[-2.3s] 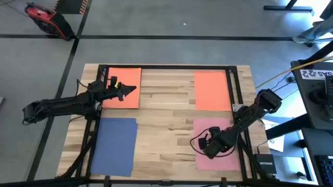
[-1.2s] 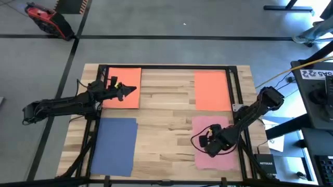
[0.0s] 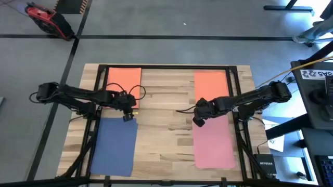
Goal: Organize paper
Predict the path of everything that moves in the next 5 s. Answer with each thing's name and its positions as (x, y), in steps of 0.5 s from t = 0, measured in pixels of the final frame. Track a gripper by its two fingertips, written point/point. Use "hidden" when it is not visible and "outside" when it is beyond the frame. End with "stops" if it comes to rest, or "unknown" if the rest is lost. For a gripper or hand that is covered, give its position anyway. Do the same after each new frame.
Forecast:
orange paper sheet: (123, 88) (123, 88) (126, 91) (132, 94) (139, 96) (141, 96) (142, 97) (142, 97) (147, 95) (153, 92) (167, 91)
left gripper: (131, 110)/(131, 108) (132, 109)/(132, 107) (135, 111)/(135, 108) (140, 112)/(140, 110) (147, 110)/(147, 108) (149, 109)/(149, 107) (151, 108)/(151, 106) (154, 106)/(154, 105) (155, 100)/(155, 99) (155, 94)/(155, 92) (155, 89)/(155, 88)
right gripper: (200, 116)/(200, 114) (200, 116)/(200, 113) (200, 116)/(200, 113) (198, 116)/(198, 113) (177, 103)/(177, 101) (161, 103)/(161, 101) (158, 103)/(157, 100) (155, 100)/(155, 98) (160, 95)/(160, 93) (168, 88)/(168, 86) (183, 85)/(183, 83)

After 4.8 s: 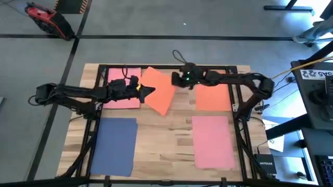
orange paper sheet: (157, 90) (182, 91) (202, 92) (205, 93) (202, 95) (200, 100) (204, 95) (208, 89) stops
right gripper: (172, 84)/(172, 83) (200, 86)/(200, 85) (219, 88)/(219, 86) (220, 90)/(220, 89) (218, 96)/(218, 94) (216, 101)/(216, 99) (218, 93)/(218, 92) (220, 87)/(220, 86) stops

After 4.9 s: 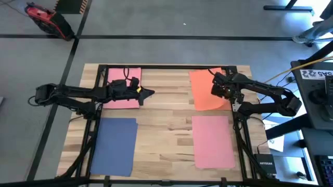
left gripper: (155, 92)/(155, 91) (155, 92)/(155, 90) (154, 91)/(154, 90) (153, 92)/(153, 90) (153, 93)/(153, 91) (152, 93)/(152, 91) (152, 93)/(152, 92) (149, 95)/(149, 93) (144, 97)/(144, 96) (140, 102)/(140, 100) (136, 107)/(136, 105)
right gripper: (220, 89)/(220, 86) (211, 86)/(211, 82) (203, 82)/(203, 79) (197, 83)/(197, 81) (193, 88)/(193, 86) (194, 89)/(194, 86) (192, 85)/(192, 83) (191, 85)/(191, 83) (190, 87)/(190, 85) stops

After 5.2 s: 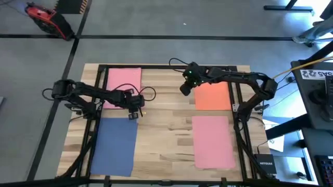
pink paper sheet: (123, 88) (123, 88) (125, 90) (129, 95) (136, 99) (139, 100) (140, 100) (142, 101) (156, 108) (182, 121) (182, 130)
left gripper: (134, 109)/(134, 106) (132, 109)/(132, 106) (134, 110)/(134, 108) (138, 113)/(138, 111) (145, 113)/(145, 111) (148, 113)/(148, 111) (149, 113)/(149, 111) (151, 105)/(151, 103) (151, 89)/(151, 87) (150, 79)/(150, 78) (150, 78)/(150, 76)
right gripper: (189, 88)/(189, 86) (189, 88)/(189, 86) (189, 88)/(189, 86) (188, 89)/(188, 87) (172, 95)/(172, 93) (161, 101)/(160, 99) (155, 105)/(155, 103) (158, 105)/(158, 103) (171, 108)/(170, 106) (193, 116)/(193, 114) (205, 127)/(204, 124)

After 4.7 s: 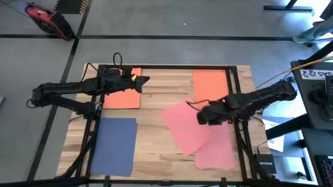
pink paper sheet: (188, 126) (178, 132) (178, 132) (178, 132) (180, 133) (182, 135) (184, 136) (184, 136) (191, 137) (195, 138) (195, 138)
left gripper: (150, 78)/(150, 77) (149, 77)/(149, 76) (150, 96)/(150, 94) (151, 114)/(151, 112) (155, 121)/(155, 119) (161, 120)/(161, 118) (164, 120)/(164, 118) (164, 125)/(164, 123) (171, 130)/(171, 128) (174, 131)/(174, 129) (172, 133)/(172, 131)
right gripper: (201, 121)/(200, 119) (208, 131)/(207, 127) (212, 125)/(211, 122) (215, 119)/(215, 116) (217, 116)/(217, 113) stops

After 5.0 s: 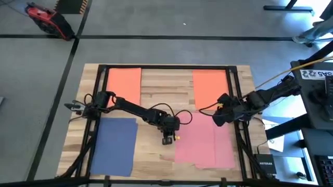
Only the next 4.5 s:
pink paper sheet: (195, 138) (198, 138) (199, 138) (202, 138) (205, 138) (206, 137) (207, 137) (208, 136) (208, 136) (210, 139)
left gripper: (172, 133)/(172, 131) (178, 132)/(178, 130) (175, 138)/(175, 136) (177, 142)/(177, 140) (183, 140)/(183, 138) (185, 132)/(185, 130) (187, 123)/(187, 121) (188, 115)/(188, 113) (190, 108)/(190, 105) (191, 113)/(191, 111)

